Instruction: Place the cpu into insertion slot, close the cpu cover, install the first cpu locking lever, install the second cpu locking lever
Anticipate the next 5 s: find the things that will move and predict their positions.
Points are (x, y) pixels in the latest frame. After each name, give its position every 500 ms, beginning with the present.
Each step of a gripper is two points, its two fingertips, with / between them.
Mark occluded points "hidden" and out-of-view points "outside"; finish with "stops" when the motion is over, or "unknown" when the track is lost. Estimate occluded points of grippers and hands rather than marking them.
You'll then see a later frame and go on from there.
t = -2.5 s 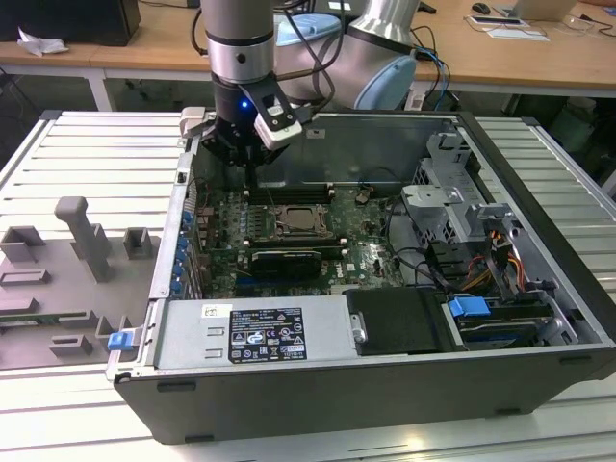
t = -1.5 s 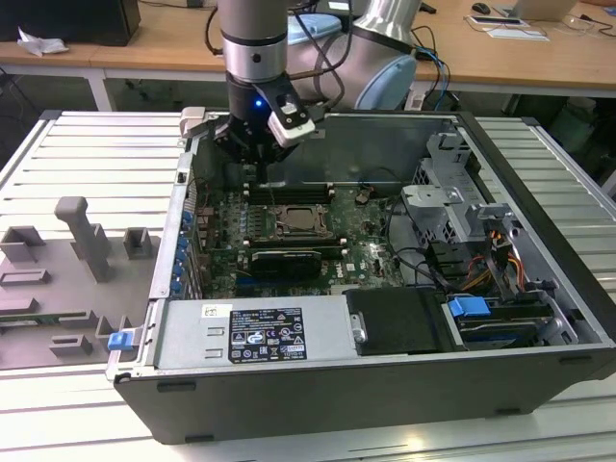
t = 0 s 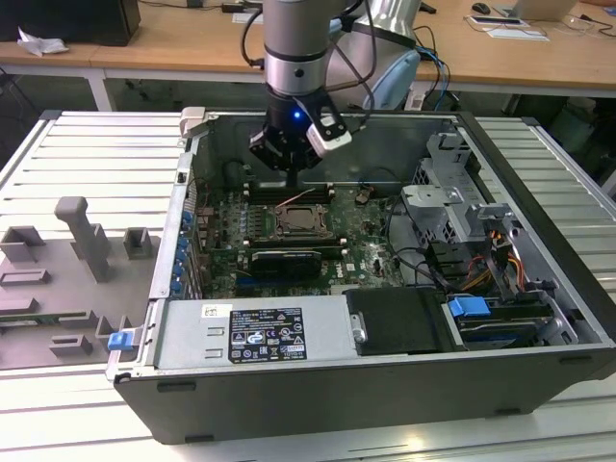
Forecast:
gripper: (292, 187)/(291, 187) (294, 188)/(294, 188) (296, 190)/(296, 190) (299, 191)/(299, 191) (301, 192)/(301, 192) (303, 194)/(303, 194) (305, 195)/(305, 195) (307, 196)/(307, 196) (308, 198)/(308, 198) stops

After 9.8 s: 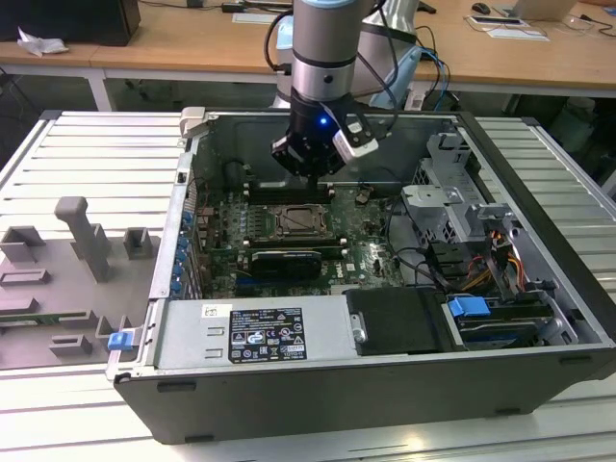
gripper: (312, 192)/(311, 192) (312, 198)/(312, 198) (313, 203)/(312, 203) (311, 209)/(311, 209) (312, 216)/(312, 216) (310, 224)/(310, 224) (296, 226)/(295, 226) (286, 232)/(286, 232) (283, 239)/(283, 239) (281, 237)/(281, 237) (278, 237)/(278, 237)

